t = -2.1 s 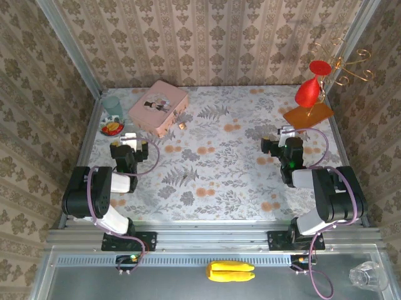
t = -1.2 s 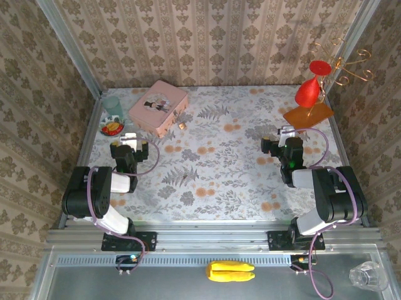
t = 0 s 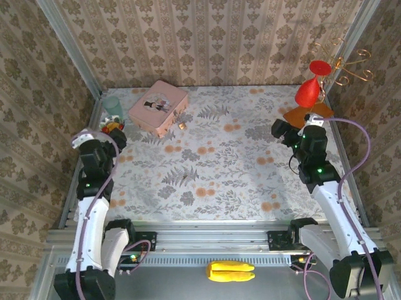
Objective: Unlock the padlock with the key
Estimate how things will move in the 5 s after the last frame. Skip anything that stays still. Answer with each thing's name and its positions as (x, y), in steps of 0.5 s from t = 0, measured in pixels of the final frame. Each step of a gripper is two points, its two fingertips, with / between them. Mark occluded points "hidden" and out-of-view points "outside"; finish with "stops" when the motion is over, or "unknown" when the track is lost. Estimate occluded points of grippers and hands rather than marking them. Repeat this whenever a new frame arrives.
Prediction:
robot's left gripper: (98, 146)/(116, 131) (128, 153)/(146, 143) (140, 168)/(159, 162) (139, 171)/(157, 164) (138, 172)/(156, 164) stops
robot's right gripper: (279, 121)/(300, 130) (246, 132)/(266, 138) (204, 138)/(223, 138) (185, 167)/(198, 163) (184, 171)/(191, 169) (183, 173)/(188, 172) (182, 174)/(188, 172) (184, 175)/(188, 173) (185, 180)/(186, 180) (184, 184)/(189, 182) (184, 185)/(189, 184)

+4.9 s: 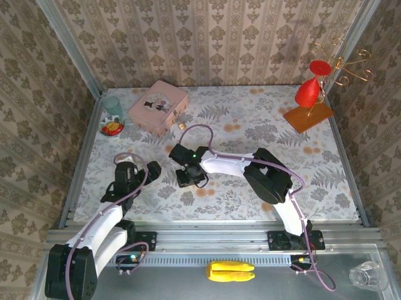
small silver key: hidden hidden hidden hidden hidden (202, 170) (202, 170) (201, 167) (199, 161) (197, 154) (197, 151)
robot's left gripper: (139, 174)/(156, 165) (140, 175)/(156, 165) (147, 172)/(163, 164) (170, 172)/(186, 167) (184, 164)/(199, 157) (192, 161)/(201, 157) (200, 161)/(205, 160) (203, 162)/(204, 162) (196, 157)/(196, 156) (188, 146)/(188, 146) (200, 144)/(200, 144)
robot's right gripper: (183, 185)/(189, 183) (186, 186)/(187, 186) (197, 183)/(197, 183) (210, 175)/(210, 175) (209, 173)/(210, 173) (205, 171)/(205, 171) (205, 170)/(205, 170) (205, 169)/(205, 169) (208, 161)/(211, 162) (206, 153)/(208, 153) (201, 148)/(203, 149)

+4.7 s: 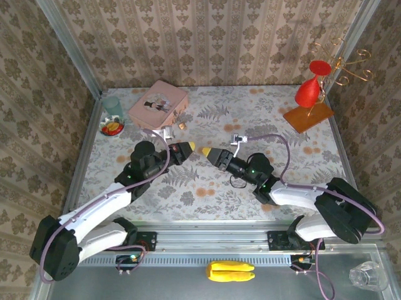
small silver key: (196, 152) (198, 151) (200, 149) (201, 149) (205, 149) (217, 153) (226, 156) (231, 158) (236, 159) (239, 161) (240, 163)
pink tin case: (159, 108) (159, 108) (159, 108) (159, 108) (159, 108) (159, 108) (159, 108) (159, 108) (159, 108) (164, 110) (182, 123)
robot's left gripper: (194, 144)/(194, 144) (200, 143)/(200, 143) (200, 142)/(200, 142) (202, 141)/(202, 141) (202, 143)/(205, 143) (178, 131)/(191, 128) (174, 130)/(188, 126) (174, 126)/(186, 123) (176, 125)/(182, 123) (180, 129)/(185, 128) (196, 150)/(202, 150)
robot's right gripper: (204, 149)/(206, 150) (201, 149)/(202, 149) (199, 150)/(200, 150) (199, 150)/(199, 150) (205, 152)/(205, 152) (220, 156)/(220, 156) (229, 158)/(229, 158) (234, 159)/(234, 159) (237, 161)/(238, 161) (241, 164)/(242, 164) (242, 165)/(243, 165)

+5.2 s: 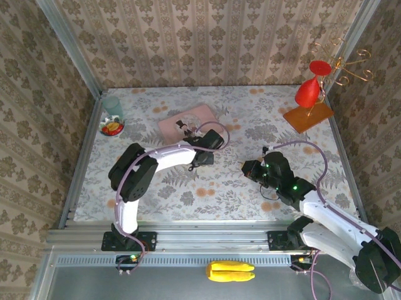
small silver key: (241, 163) (241, 164) (241, 164) (240, 164) (240, 164) (239, 164) (237, 164) (234, 165) (231, 167) (228, 169) (224, 169)
robot's left gripper: (199, 156)/(205, 157) (201, 165)/(207, 165) (196, 160)/(209, 161) (196, 161)/(207, 163) (199, 164)/(209, 165) (201, 164)/(207, 164) (203, 164)/(207, 164) (206, 163)/(209, 163) (206, 162)/(208, 161) (200, 162)/(201, 161) (199, 162)/(200, 161)
robot's right gripper: (243, 165)/(243, 166) (244, 166)/(244, 166) (244, 168)/(244, 168) (242, 167)/(243, 167) (242, 166)/(242, 166) (241, 166)/(242, 167) (239, 167)/(240, 167) (235, 167)/(236, 168) (233, 170)/(234, 170) (230, 172)/(230, 172) (225, 171)/(225, 171)

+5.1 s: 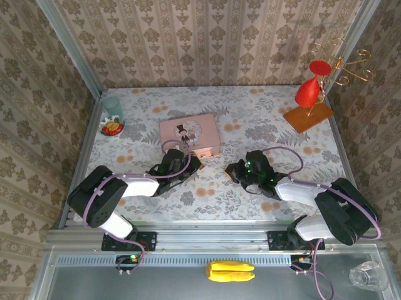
small silver key: (223, 169) (216, 169) (212, 170) (209, 169) (208, 169) (206, 168) (206, 168) (206, 168) (209, 170) stops
robot's right gripper: (225, 171)/(225, 171) (219, 172)/(219, 173) (215, 172)/(215, 173) (212, 171)/(212, 171) (210, 171)/(211, 172) (209, 171)/(209, 171) (208, 171)/(208, 171) (209, 170)/(209, 171) (210, 171)/(210, 171) stops

